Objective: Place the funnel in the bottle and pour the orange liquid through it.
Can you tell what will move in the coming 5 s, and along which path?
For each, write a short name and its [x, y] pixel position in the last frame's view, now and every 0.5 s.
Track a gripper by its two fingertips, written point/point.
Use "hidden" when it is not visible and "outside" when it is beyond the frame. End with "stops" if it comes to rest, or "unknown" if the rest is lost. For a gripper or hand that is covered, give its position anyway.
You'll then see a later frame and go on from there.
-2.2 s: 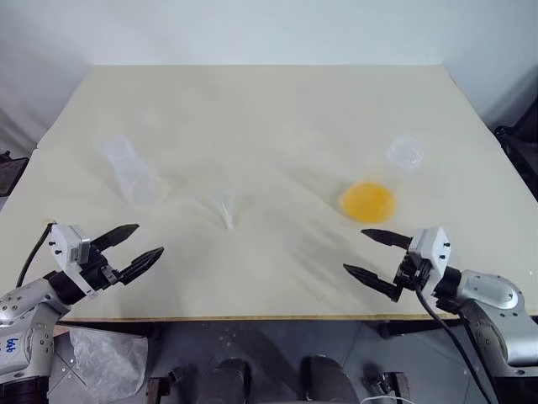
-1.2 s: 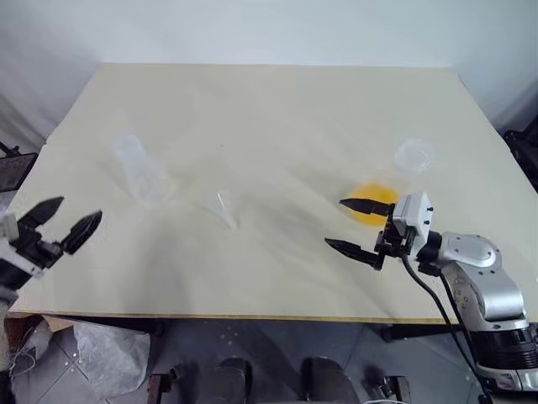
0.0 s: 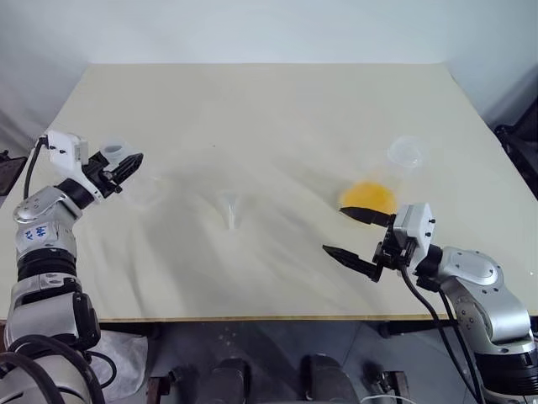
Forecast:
translucent plastic conical flask: [137, 174] [145, 157] [255, 160] [298, 197] [302, 211] [302, 218] stops
small clear funnel: [229, 206] [222, 207] [220, 207] [230, 206] [234, 206] [236, 207] [237, 207] [240, 208] [251, 211] [264, 215] [264, 215]
left gripper: [122, 145]/[143, 154] [138, 127]/[158, 139] [258, 126]/[272, 148] [313, 167]/[321, 192] [313, 181]/[320, 211] [306, 184]/[312, 220] [266, 195]/[275, 230] [186, 212]/[204, 243] [145, 216]/[173, 242] [178, 205]/[205, 230] [224, 204]/[241, 232]
right gripper: [340, 210]/[322, 246] [346, 211]/[329, 248] [358, 215]/[340, 254] [371, 224]/[350, 261] [376, 221]/[353, 257] [378, 213]/[354, 250] [379, 207]/[357, 245] [378, 201]/[360, 242] [374, 193]/[361, 235] [369, 190]/[356, 232] [364, 199]/[349, 242]

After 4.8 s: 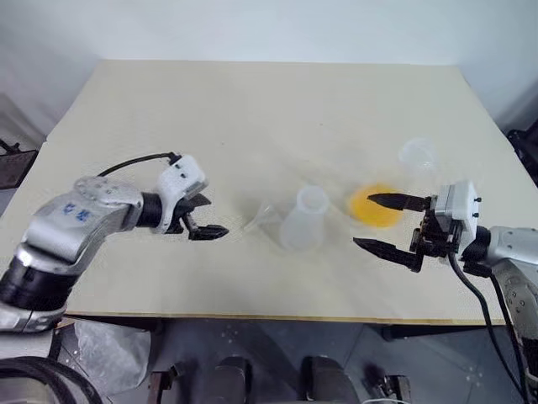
small clear funnel: [264, 215] [264, 215] [263, 213] [258, 201] [256, 171] [277, 113] [311, 134] [329, 167] [338, 170] stops
left gripper: [211, 202]/[229, 231] [245, 206]/[259, 232] [253, 209]/[263, 230] [255, 218]/[261, 224] [258, 199]/[262, 203] [279, 136]/[284, 142] [310, 155]/[314, 163] [323, 184]/[326, 192] [330, 185]/[334, 193] [331, 189]/[334, 196] [331, 187]/[335, 199]
right gripper: [367, 197]/[352, 239] [361, 201]/[343, 246] [362, 208]/[342, 250] [364, 210]/[343, 251] [367, 207]/[345, 249] [372, 196]/[348, 238] [370, 194]/[347, 235] [368, 199]/[345, 238] stops

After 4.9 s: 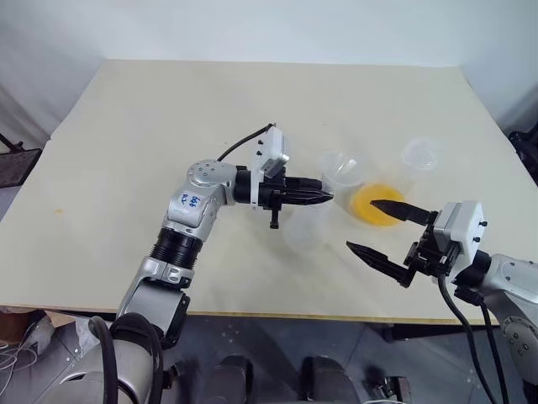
small clear funnel: [338, 173] [336, 166] [335, 162] [324, 183] [319, 192] [319, 192] [319, 192] [314, 191] stops
left gripper: [331, 189]/[335, 197] [331, 180]/[336, 206] [332, 174]/[337, 215] [331, 177]/[335, 218] [323, 178]/[327, 219] [294, 174]/[299, 213] [253, 186]/[258, 227] [241, 186]/[245, 229] stops
right gripper: [370, 202]/[346, 242] [370, 201]/[346, 241] [370, 200]/[346, 241] [371, 197]/[347, 237] [372, 192]/[348, 234] [376, 190]/[353, 231] [433, 199]/[399, 232] [471, 197]/[428, 222] [448, 174]/[410, 194] [424, 158]/[391, 172] [403, 144]/[378, 152]

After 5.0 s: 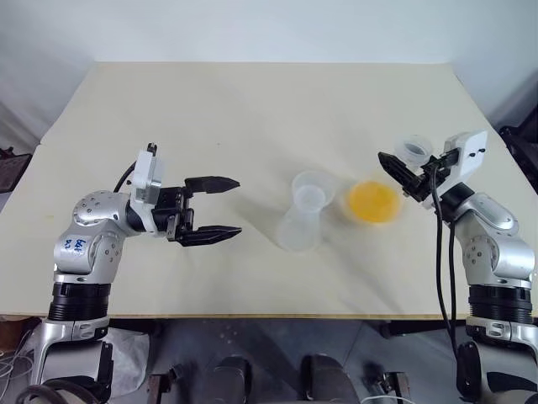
tall clear carafe: [390, 180] [383, 171] [376, 162] [372, 146] [370, 135] [369, 130] [370, 125] [369, 122] [367, 119] [365, 114] [363, 117]
left gripper: [240, 184]/[242, 230] [252, 185]/[253, 229] [263, 185]/[264, 228] [266, 184]/[266, 226] [268, 180]/[268, 222] stops
right gripper: [403, 144]/[378, 152] [381, 136]/[358, 155] [358, 128]/[339, 157] [337, 122]/[329, 162] [324, 122]/[326, 161] [319, 124]/[324, 160] [316, 128]/[322, 160] [313, 131]/[319, 161] [312, 131]/[318, 160] [308, 128]/[316, 157] [306, 132]/[314, 159]

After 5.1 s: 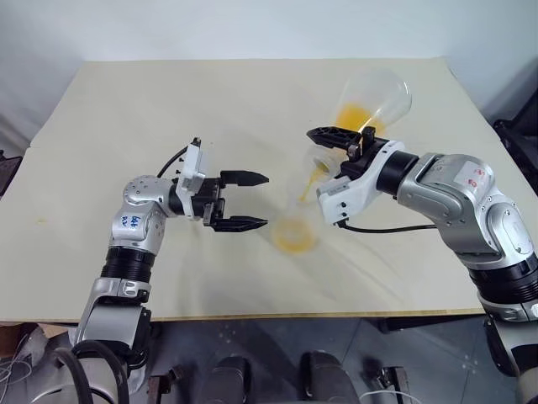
tall clear carafe: [362, 117] [364, 115] [361, 109] [361, 107] [360, 107] [360, 106] [360, 99] [357, 97] [356, 97] [355, 94] [359, 103]
right gripper: [306, 133]/[314, 160] [308, 131]/[315, 158] [304, 130]/[313, 157] [303, 130]/[312, 157] [302, 131]/[311, 157] [302, 131]/[312, 157] [301, 128]/[311, 152] [298, 129]/[309, 153] [297, 132]/[309, 155] [297, 127]/[309, 152] [314, 109]/[316, 140]

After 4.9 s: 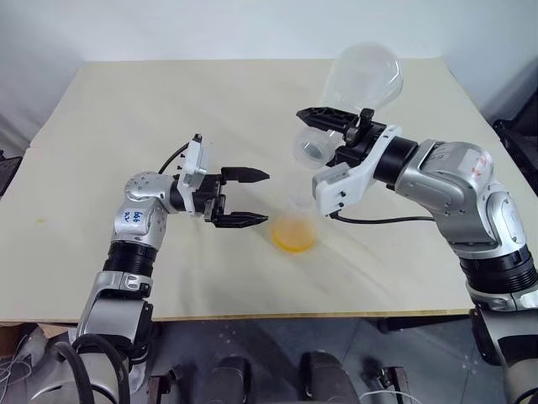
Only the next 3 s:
tall clear carafe: [353, 98] [382, 122] [412, 175] [409, 183] stops
left gripper: [270, 176]/[268, 218] [271, 173]/[269, 216] [269, 173]/[267, 215] [266, 171]/[266, 211] [259, 162]/[264, 200] [232, 168]/[239, 205] [214, 181]/[221, 217]
right gripper: [296, 114]/[305, 146] [385, 92]/[358, 112] [431, 135]/[403, 141] [435, 143]/[397, 148] [433, 152]/[393, 165] [456, 172]/[418, 194] [448, 195]/[419, 227]

